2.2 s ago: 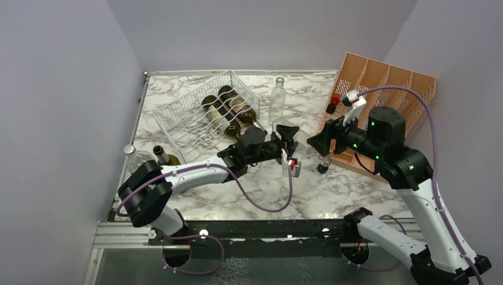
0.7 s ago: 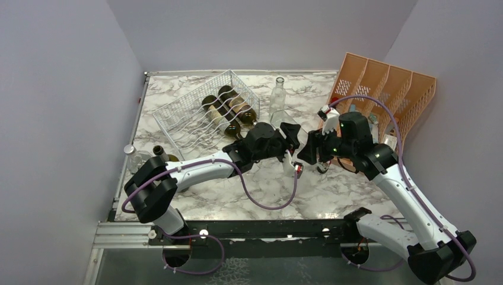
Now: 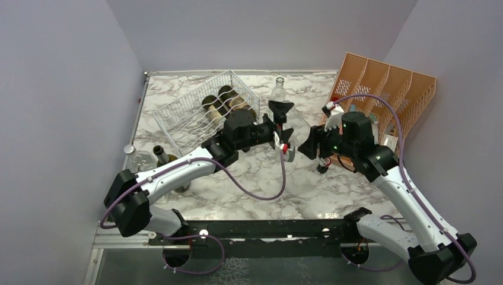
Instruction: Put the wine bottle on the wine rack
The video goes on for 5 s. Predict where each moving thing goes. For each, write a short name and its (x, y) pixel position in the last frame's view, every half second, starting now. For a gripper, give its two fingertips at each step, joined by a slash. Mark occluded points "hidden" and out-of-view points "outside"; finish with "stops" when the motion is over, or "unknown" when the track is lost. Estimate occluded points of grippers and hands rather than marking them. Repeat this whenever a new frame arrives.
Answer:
clear glass bottle: (302, 131) (290, 145) (252, 169) (232, 159) (219, 150) (211, 143) hidden hidden hidden (203, 131) (203, 131)
robot's left gripper: (295, 105)/(294, 130) (272, 77)/(287, 107) (247, 86)/(271, 106) (235, 91)/(261, 108) (234, 93)/(260, 110) (235, 94)/(260, 111) (233, 94)/(259, 111) (233, 94)/(259, 111) (230, 93)/(257, 110) (200, 79)/(233, 93) (186, 78)/(221, 90)
robot's right gripper: (299, 148)/(311, 144) (290, 161)/(299, 156) (260, 185)/(269, 177) (235, 178)/(244, 170) (225, 174)/(235, 167) (209, 159)/(219, 154) (199, 150)/(211, 145) (202, 147)/(213, 143) (201, 146)/(215, 141) (205, 140)/(221, 135) (212, 146)/(226, 143)

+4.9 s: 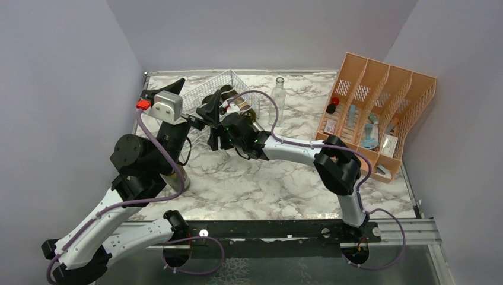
green wine bottle: (172, 171) (172, 171) (172, 171) (172, 171) (172, 171) (172, 171) (187, 173) (215, 176) (252, 167) (270, 162) (271, 158)
robot's left gripper: (186, 78)/(221, 89) (187, 79)/(221, 90) (188, 79)/(222, 90) (179, 75)/(215, 86) (153, 71)/(191, 79) (152, 72)/(191, 81) (152, 73)/(191, 82) (162, 89)/(197, 97) (208, 124)/(233, 138) (245, 151)/(260, 170) (260, 152)/(272, 171)
robot's right gripper: (209, 143)/(224, 139) (216, 154)/(225, 151) (212, 150)/(220, 147) (208, 149)/(222, 142) (177, 164)/(182, 148) (157, 163)/(160, 148) (159, 163)/(160, 157) (206, 168)/(208, 161) (250, 153)/(255, 148) (271, 140)/(277, 138) (276, 135)/(282, 133)

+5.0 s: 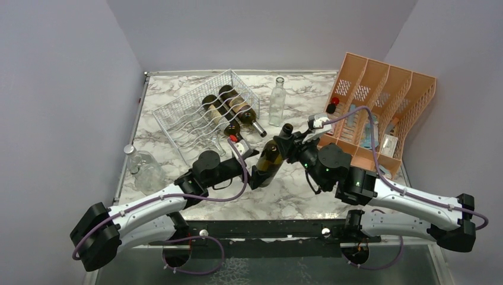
green wine bottle: (271, 158) (274, 157) (282, 148) (292, 140) (294, 135) (288, 137) (286, 137) (295, 132) (313, 131) (300, 141) (260, 157)
robot's left gripper: (260, 152)/(273, 171) (272, 151)/(280, 173) (278, 139)/(285, 160) (292, 123)/(293, 144) (301, 122)/(298, 139) (300, 127)/(293, 140) (296, 129)/(288, 141) (299, 123)/(290, 139) (299, 109)/(295, 130) (259, 47)/(285, 72) (247, 84)/(273, 100)
robot's right gripper: (276, 135)/(282, 133) (278, 139)/(284, 136) (283, 144)/(296, 136) (301, 152)/(315, 145) (309, 163)/(324, 157) (296, 173)/(309, 168) (291, 174)/(299, 172) (296, 167)/(304, 166) (310, 165)/(318, 165) (302, 176)/(310, 174) (274, 192)/(279, 187)

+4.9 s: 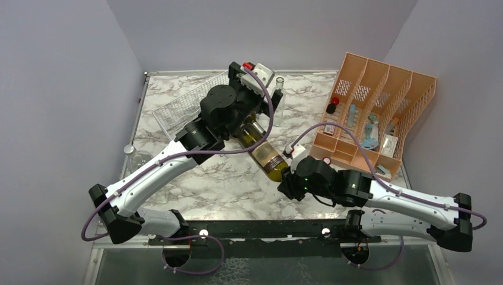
green wine bottle: (264, 155) (243, 167) (226, 169) (216, 167) (206, 163) (195, 154) (189, 146) (186, 142) stops
robot's left gripper: (253, 72)/(279, 89) (225, 95)/(253, 108) (215, 99)/(243, 110) (210, 99)/(239, 110) (207, 99)/(237, 110) (206, 99)/(235, 110) (205, 99)/(234, 109) (205, 99)/(235, 109) (206, 99)/(235, 110) (200, 95)/(230, 106) (191, 92)/(222, 102)
robot's right gripper: (279, 186)/(285, 182) (259, 199)/(263, 194) (243, 196)/(248, 192) (234, 196)/(239, 192) (220, 191)/(225, 188) (204, 182)/(209, 179) (195, 172)/(201, 170) (193, 169)/(200, 166) (185, 165)/(199, 159) (192, 155)/(209, 149) (232, 111)/(252, 106)

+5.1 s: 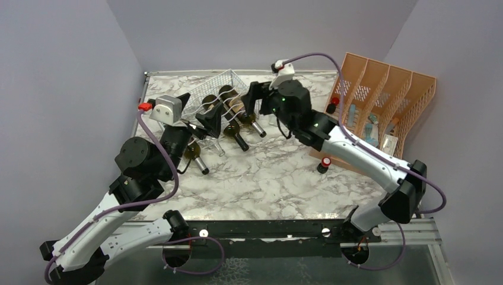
clear glass bottle: (277, 103) (277, 103) (277, 103) (277, 103) (288, 123) (290, 139) (286, 144) (285, 144) (287, 141) (284, 135) (284, 135)
robot's left gripper: (191, 93)/(223, 102) (202, 104)/(231, 113) (209, 109)/(237, 118) (217, 112)/(244, 121) (247, 127)/(269, 140) (274, 142)/(289, 160) (279, 149)/(289, 166) (282, 150)/(288, 164) (282, 130)/(285, 145) (279, 120)/(280, 133) (282, 122)/(281, 134)
robot's right gripper: (243, 97)/(265, 93) (264, 79)/(286, 74) (272, 82)/(285, 80) (276, 83)/(282, 81) (288, 99)/(294, 97) (291, 118)/(297, 115) (288, 132)/(293, 128) (288, 137)/(296, 130) (296, 135)/(309, 126) (298, 141)/(312, 131) (289, 150)/(301, 140)

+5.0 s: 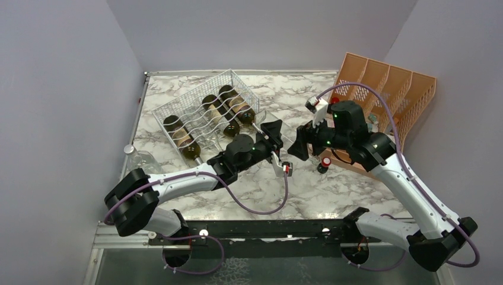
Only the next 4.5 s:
clear glass bottle: (284, 135) (283, 136) (290, 127) (286, 120) (257, 106) (242, 96) (235, 89) stops
robot's left gripper: (282, 122)/(281, 134) (281, 122)/(280, 135) (279, 115)/(281, 135) (240, 90)/(265, 106) (202, 93)/(234, 99) (184, 100)/(216, 104) (185, 101)/(217, 106) (187, 102)/(219, 108) (169, 92)/(203, 95) (162, 84)/(197, 87)
robot's right gripper: (289, 150)/(302, 140) (287, 148)/(298, 141) (294, 138)/(306, 132) (290, 137)/(302, 132) (259, 120)/(269, 115) (242, 108)/(253, 104) (237, 102)/(247, 98) (235, 104)/(246, 100) (234, 102)/(249, 96) (220, 120)/(233, 110)

